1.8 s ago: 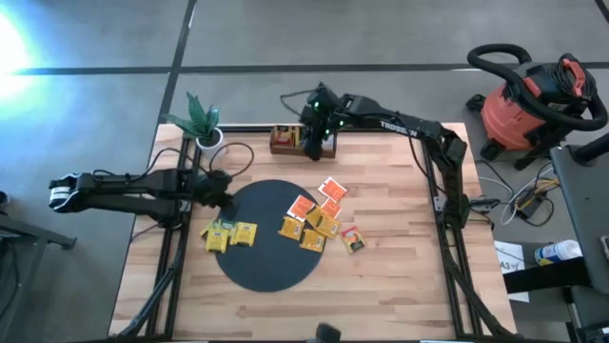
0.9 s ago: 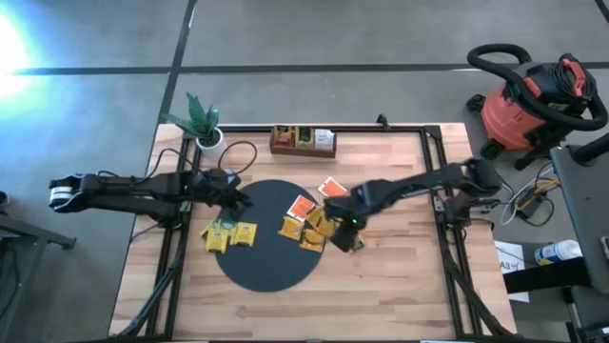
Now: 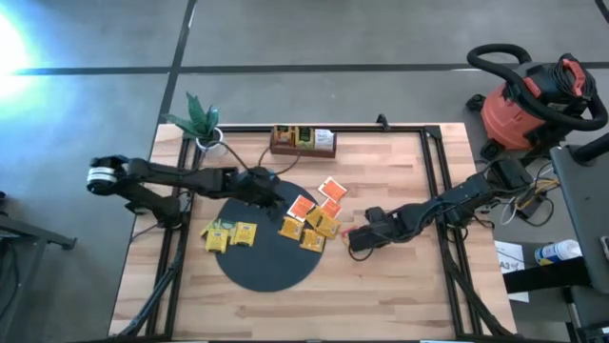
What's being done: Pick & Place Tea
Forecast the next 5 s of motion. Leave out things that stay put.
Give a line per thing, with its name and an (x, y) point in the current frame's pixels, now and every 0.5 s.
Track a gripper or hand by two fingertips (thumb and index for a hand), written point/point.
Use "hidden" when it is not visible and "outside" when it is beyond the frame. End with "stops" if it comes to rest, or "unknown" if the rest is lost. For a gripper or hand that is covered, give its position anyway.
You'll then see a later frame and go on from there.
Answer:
red and gold tea bag: (352, 239) (352, 239) (352, 239) (350, 239) (348, 239) (347, 239) (347, 239) (348, 238) (347, 241) (345, 247) (342, 252)
robot's left gripper: (285, 202)/(289, 207) (308, 209)/(312, 216) (331, 218)/(334, 225) (339, 229)/(341, 236) (340, 231)/(342, 239) (339, 231)/(342, 239) (336, 220)/(338, 228) (329, 207)/(332, 216) (331, 208)/(334, 216) (329, 213)/(333, 222) (335, 227)/(336, 235)
robot's right gripper: (360, 242)/(368, 241) (358, 247)/(366, 246) (356, 245)/(365, 245) (354, 247)/(362, 247) (351, 238)/(357, 238) (350, 238)/(353, 238) (351, 237)/(351, 237) (349, 229)/(349, 229) (356, 245)/(356, 245) (344, 245)/(346, 241) (351, 254)/(356, 252)

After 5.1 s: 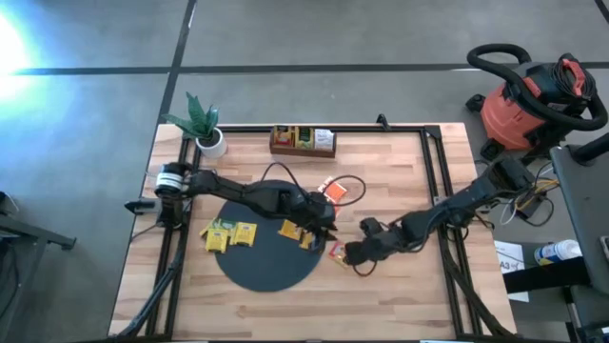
red and gold tea bag: (342, 253) (340, 253) (339, 252) (337, 248) (335, 245) (330, 228) (320, 190) (295, 191) (285, 195) (284, 193) (283, 189)
robot's left gripper: (337, 231)/(337, 240) (334, 246)/(334, 254) (333, 249)/(333, 257) (333, 250)/(333, 258) (333, 247)/(333, 255) (311, 207)/(313, 216) (263, 180)/(269, 186) (262, 181)/(265, 187) (270, 181)/(271, 186) (276, 188)/(276, 194) (280, 188)/(280, 193)
robot's right gripper: (352, 256)/(358, 254) (349, 261)/(359, 260) (343, 253)/(352, 252) (339, 240)/(344, 239) (338, 239)/(338, 239) (342, 217)/(342, 217) (326, 176)/(326, 176) (294, 189)/(294, 189) (286, 188)/(286, 188) (286, 187)/(286, 187) (283, 182)/(283, 182)

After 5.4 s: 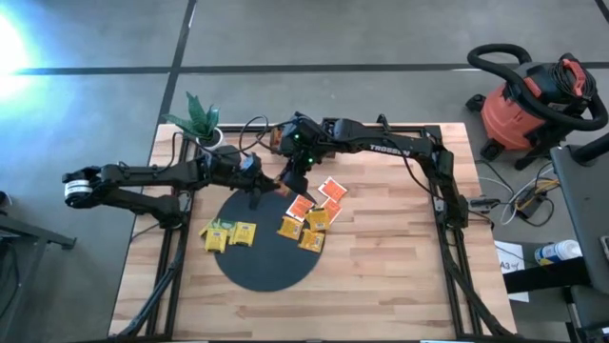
red and gold tea bag: (282, 186) (277, 180) (271, 177) (272, 172) (271, 167) (277, 151) (283, 136) stops
operator's hand: outside outside outside outside outside outside (319, 340)/(320, 330) (320, 334)/(319, 321) (321, 328)/(317, 312) outside outside
robot's left gripper: (280, 186)/(280, 186) (276, 183)/(276, 183) (269, 178)/(269, 178) (270, 174)/(270, 174) (269, 167)/(270, 169) (262, 166)/(266, 171) (262, 172)/(266, 176) stops
robot's right gripper: (283, 177)/(283, 176) (281, 171)/(283, 162) (283, 173)/(285, 163) (279, 172)/(280, 165) (279, 164)/(279, 164) (281, 140)/(281, 140) (286, 133)/(286, 133) (288, 134)/(288, 134) (290, 134)/(290, 134) (288, 134)/(288, 130) (284, 133)/(286, 127)

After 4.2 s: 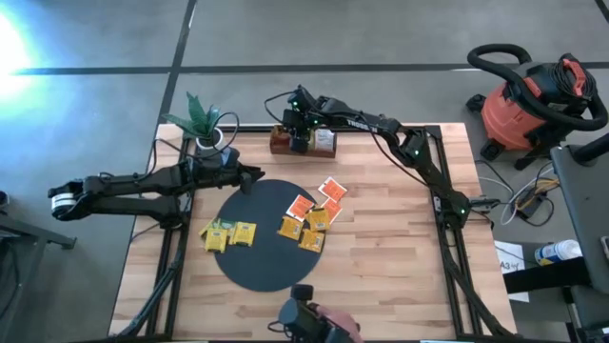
robot's left gripper: (260, 169)/(265, 173) (260, 169)/(265, 173) (257, 185)/(261, 189) (250, 197)/(255, 202) (251, 196)/(255, 202) (258, 192)/(261, 198) (270, 194)/(274, 197) (297, 201)/(301, 205) (308, 217)/(312, 221) stops
robot's right gripper: (288, 132)/(288, 132) (287, 133)/(288, 128) (287, 161)/(288, 156) (301, 200)/(302, 196) (306, 198)/(307, 195) (347, 201)/(349, 199) (343, 218)/(344, 216) (332, 219)/(336, 216) (324, 217)/(329, 213) (318, 219)/(321, 217) (316, 214)/(317, 213)

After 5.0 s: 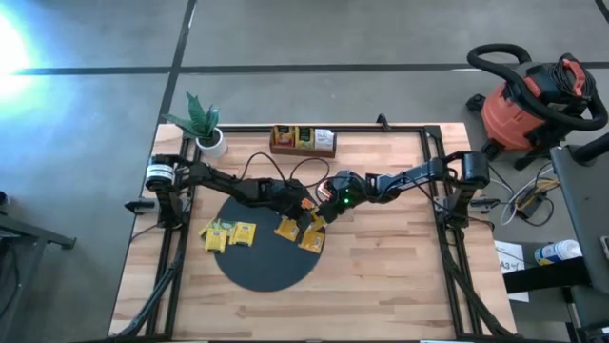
amber tea bag: (316, 221) (316, 215) (315, 210) (319, 202) (324, 195) (324, 196) (323, 197) (322, 200) (319, 198) (307, 177) (298, 159)
robot's left gripper: (311, 217)/(315, 221) (312, 212)/(316, 217) (292, 184)/(297, 189) (295, 172)/(297, 184) (310, 161)/(310, 172) (314, 175)/(314, 185) (316, 187)/(315, 195) (316, 195)/(316, 195) (313, 196)/(313, 196) (303, 178)/(303, 178) (281, 138)/(281, 138)
robot's right gripper: (316, 214)/(317, 213) (316, 213)/(316, 213) (316, 205)/(316, 205) (330, 189)/(330, 189) (330, 185)/(330, 185) (328, 187)/(328, 187) (325, 187)/(325, 187) (324, 188)/(324, 188) (320, 188)/(319, 189) (322, 182)/(317, 185) (328, 204)/(330, 205)

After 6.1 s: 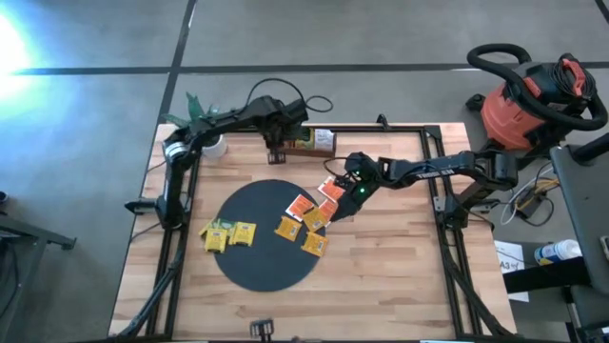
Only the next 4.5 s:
amber tea bag: (293, 142) (296, 155) (299, 167) (301, 174) (302, 178) (300, 180) (297, 182) (296, 180) (294, 178) (293, 175)
robot's left gripper: (275, 143)/(275, 143) (287, 174)/(287, 174) (295, 177)/(295, 177) (296, 177)/(296, 177) (298, 178)/(298, 178) (297, 180)/(297, 181) (293, 178)/(293, 178) (289, 177)/(289, 177) (295, 182)/(295, 182) (293, 173)/(293, 173)
robot's right gripper: (331, 221)/(333, 219) (316, 175)/(319, 170) (302, 163)/(303, 162) (304, 166)/(304, 165) (305, 171)/(305, 170) (303, 175)/(304, 174) (304, 182)/(304, 181) (305, 179)/(305, 178) (306, 179)/(307, 178) (310, 179)/(311, 178)

